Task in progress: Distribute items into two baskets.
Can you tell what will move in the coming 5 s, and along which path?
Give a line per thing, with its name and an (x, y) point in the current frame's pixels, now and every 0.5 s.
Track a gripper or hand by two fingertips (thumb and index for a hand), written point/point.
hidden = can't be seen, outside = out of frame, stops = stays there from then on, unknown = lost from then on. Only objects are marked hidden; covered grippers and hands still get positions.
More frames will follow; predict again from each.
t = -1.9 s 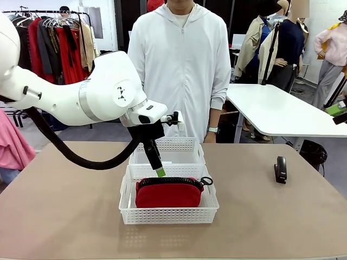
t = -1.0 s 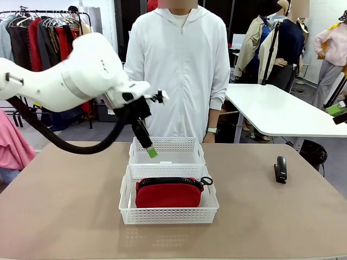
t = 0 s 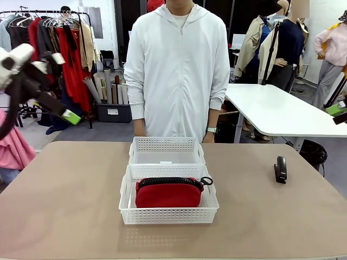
hand on the left: (145, 146)/(142, 153) (145, 146)/(142, 153) (144, 146)/(141, 153) (144, 147)/(141, 154) (141, 147)/(138, 155) (137, 148)/(134, 155) (134, 149)/(130, 156) (133, 149)/(130, 157) (135, 149)/(132, 157) (138, 149)/(135, 157) (140, 149)/(137, 157)
hand on the right: (202, 151)/(204, 158) (202, 151)/(204, 158) (203, 151)/(206, 158) (203, 138)/(202, 144) (216, 136)/(219, 141) (232, 136)/(241, 142) (248, 136)/(263, 142) (252, 136)/(268, 142) (251, 139)/(267, 146) (252, 141)/(268, 150) (253, 142)/(269, 151)
robot's left gripper: (80, 121)/(75, 118) (44, 120)/(41, 121) (30, 122)/(29, 123) stops
robot's right gripper: (333, 122)/(328, 112) (333, 122)/(328, 112) (333, 122)/(328, 112) (333, 122)/(328, 112) (333, 122)/(328, 112) (333, 122)/(328, 112) (333, 122)/(328, 112) (321, 125)/(311, 117) (317, 135)/(298, 129) (310, 144)/(287, 138) (302, 153)/(278, 147)

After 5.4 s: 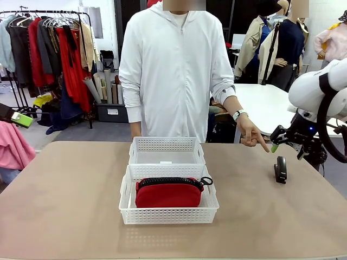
black stapler: (280, 170) (280, 170) (280, 170) (280, 170) (280, 170) (280, 170) (281, 171) (281, 171) (282, 166) (284, 159) (285, 147)
hand on the right: (254, 142)/(269, 152) (254, 142)/(269, 152) (253, 142)/(268, 152) (252, 142)/(268, 151) (251, 141)/(267, 150) (250, 140)/(265, 149) (222, 133)/(227, 138) (205, 144)/(207, 151) (201, 147)/(204, 155) stops
robot's right gripper: (297, 157)/(274, 150) (296, 160)/(273, 153) (298, 166)/(275, 159) (297, 172)/(274, 166) (296, 174)/(272, 168) (292, 173)/(272, 168) (286, 174)/(277, 172) (285, 174)/(277, 172) (285, 174)/(277, 172) (290, 161)/(282, 160) (291, 149)/(285, 150)

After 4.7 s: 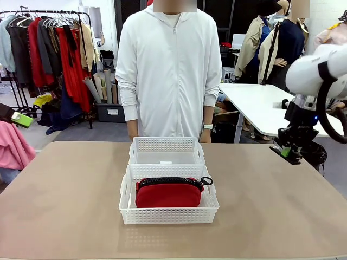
black stapler: (286, 152) (284, 143) (286, 141) (287, 141) (287, 141) (287, 141) (286, 142) (281, 144) (258, 142) (238, 140) (215, 142)
hand on the left: (138, 147)/(134, 155) (139, 148)/(135, 155) (140, 148)/(136, 156) (150, 141)/(147, 150) (171, 114)/(170, 127) (171, 118)/(167, 134) (170, 118)/(167, 134) (170, 119)/(167, 135) (171, 119)/(167, 135) (173, 119)/(170, 135) (174, 118)/(169, 134)
robot's right gripper: (292, 155)/(285, 155) (291, 146)/(286, 148) (296, 145)/(293, 148) (296, 146)/(293, 148) (296, 146)/(293, 148) (296, 146)/(293, 148) (296, 146)/(293, 148) (290, 147)/(287, 150) (268, 146)/(265, 148) (246, 143)/(243, 146) (222, 145)/(218, 148)

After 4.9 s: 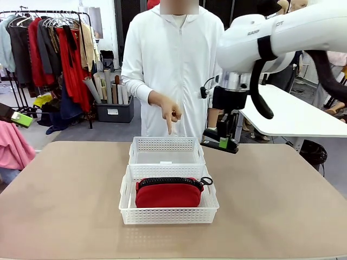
black stapler: (220, 141) (196, 144) (186, 147) (177, 150) (170, 154) (171, 157) (172, 159) stops
hand on the left: (174, 119)/(170, 134) (173, 118)/(169, 133) (169, 120)/(166, 132) (165, 122)/(164, 131) (158, 129)/(157, 136) (145, 143)/(142, 151) (144, 146)/(141, 154) stops
robot's right gripper: (227, 144)/(223, 147) (204, 145)/(200, 149) (189, 145)/(187, 149) (177, 145)/(176, 149) (176, 155)/(175, 158) (177, 157)/(177, 160) (177, 160)/(177, 163) (177, 160)/(176, 164) (178, 150)/(176, 159) (177, 143)/(175, 152) (178, 143)/(175, 152)

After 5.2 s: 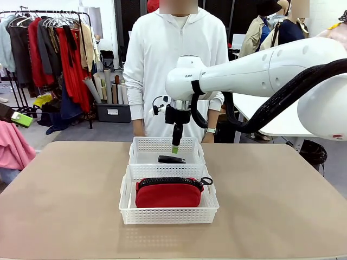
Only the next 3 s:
hand on the left: (145, 146)/(142, 154) (145, 146)/(142, 154) (145, 146)/(142, 154) (145, 146)/(142, 154) (145, 146)/(142, 154) (145, 146)/(142, 153) (151, 141)/(148, 149)
robot's right gripper: (178, 143)/(175, 152) (178, 143)/(175, 152) (191, 129)/(186, 136) (227, 107)/(220, 107) (262, 112)/(256, 109) (287, 126)/(282, 122) (288, 126)/(283, 123)

